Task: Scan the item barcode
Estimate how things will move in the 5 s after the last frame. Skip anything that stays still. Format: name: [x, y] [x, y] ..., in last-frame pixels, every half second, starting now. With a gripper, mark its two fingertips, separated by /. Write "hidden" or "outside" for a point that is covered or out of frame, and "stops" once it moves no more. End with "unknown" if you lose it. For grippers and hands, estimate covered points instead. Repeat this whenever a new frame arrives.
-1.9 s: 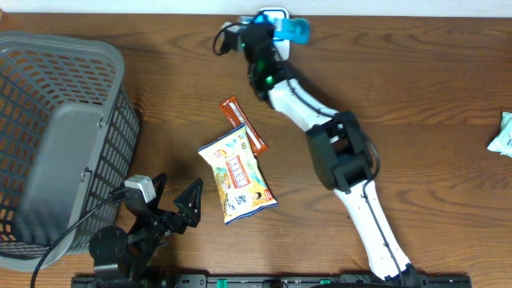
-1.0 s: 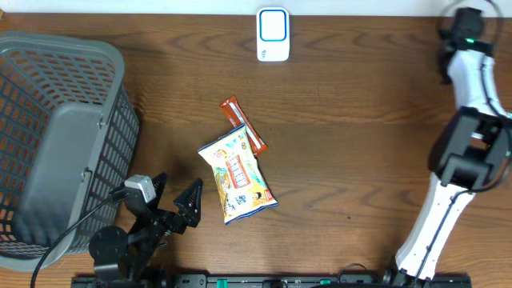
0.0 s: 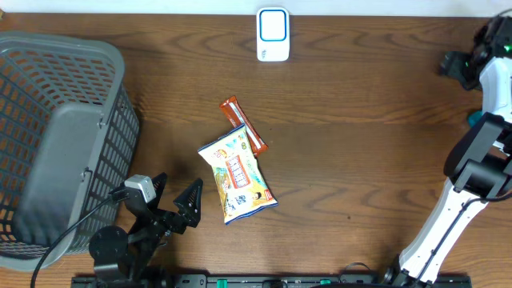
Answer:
yellow snack bag: [238, 174] [238, 174] [238, 174] [237, 175] [240, 177] [258, 169] [272, 155] [278, 149] [278, 149] [279, 154] [258, 175]
robot's right gripper: [446, 65]/[481, 78] [312, 45]/[328, 61] [245, 131]/[278, 129] [226, 175]/[261, 160] [238, 185]/[243, 183] [262, 173]/[263, 173] [279, 130]/[315, 122] [269, 138]/[305, 124] [268, 157]/[292, 139] [289, 153]/[289, 153] [257, 186]/[257, 186]

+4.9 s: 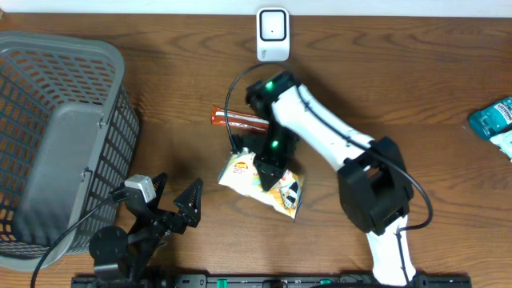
yellow snack bag: [262, 183] [245, 150] [238, 140] [234, 133] [234, 132] [248, 119] [263, 97] [278, 69] [303, 49] [368, 61] [433, 73]
robot's right gripper: [267, 187]/[267, 187] [242, 158]/[242, 158] [233, 155]/[233, 154] [226, 142]/[225, 142] [226, 143]/[226, 143] [239, 136]/[239, 136] [279, 91]/[279, 91] [301, 53]/[302, 53] [303, 38]/[304, 38] [319, 56]/[320, 56] [443, 63]/[446, 63]

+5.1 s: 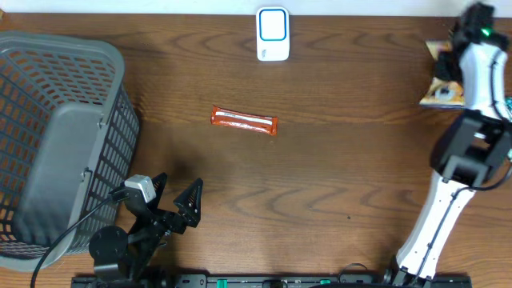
yellow snack bag: [446, 75] [460, 83] [473, 90] [478, 93] stops
red candy bar: [244, 121] [244, 121] [244, 121] [244, 121] [244, 121] hidden [246, 122] [248, 133] [249, 151] stops
robot's right gripper: [455, 77]/[460, 78] [478, 85]/outside [392, 12]/[421, 21] [263, 102]/[284, 75] [248, 139]/[258, 112] [246, 133]/[253, 113] [264, 124]/[264, 123] [267, 145]/[267, 145] [259, 156]/[264, 150] [248, 163]/[261, 140] [240, 173]/[250, 148]

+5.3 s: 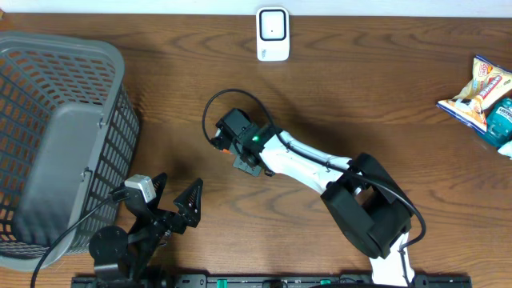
red candy bar: [249, 151] [256, 171] [259, 180] [259, 180] [263, 176] [266, 174] [266, 174] [264, 178] [271, 174] [261, 157] [251, 139]
robot's right gripper: [251, 155]/[251, 155] [253, 173]/[253, 173] [258, 184]/[258, 184] [251, 175]/[260, 168] [259, 164]/[284, 145] [260, 181]/[279, 155] [254, 189]/[271, 159] [267, 178]/[267, 178] [267, 175]/[267, 175] [254, 150]/[254, 150] [239, 127]/[239, 127]

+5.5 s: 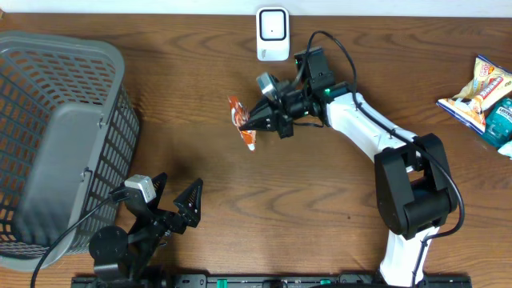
red candy bar: [242, 122] [251, 126] [252, 133] [257, 128] [266, 114] [274, 81] [277, 49] [285, 46] [356, 65] [427, 84] [442, 88]
robot's right gripper: [240, 125]/[240, 125] [245, 124]/[245, 124] [249, 134]/[249, 134] [244, 140]/[244, 140] [249, 136]/[249, 136] [273, 78]/[273, 78] [277, 44]/[277, 44] [286, 45]/[286, 45] [386, 52]/[386, 52] [448, 76]/[470, 84] outside/[506, 23]

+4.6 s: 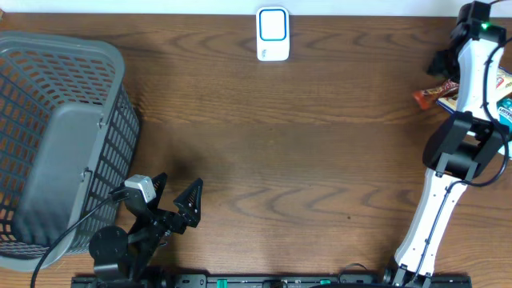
robot's right gripper: [440, 69]/[476, 82] outside [509, 43]/outside outside [479, 231]/outside [446, 175]/[504, 191] [426, 159]/[475, 171] [411, 151]/[455, 160] [396, 154]/[436, 164] [392, 159]/[432, 169] [387, 160]/[429, 167]

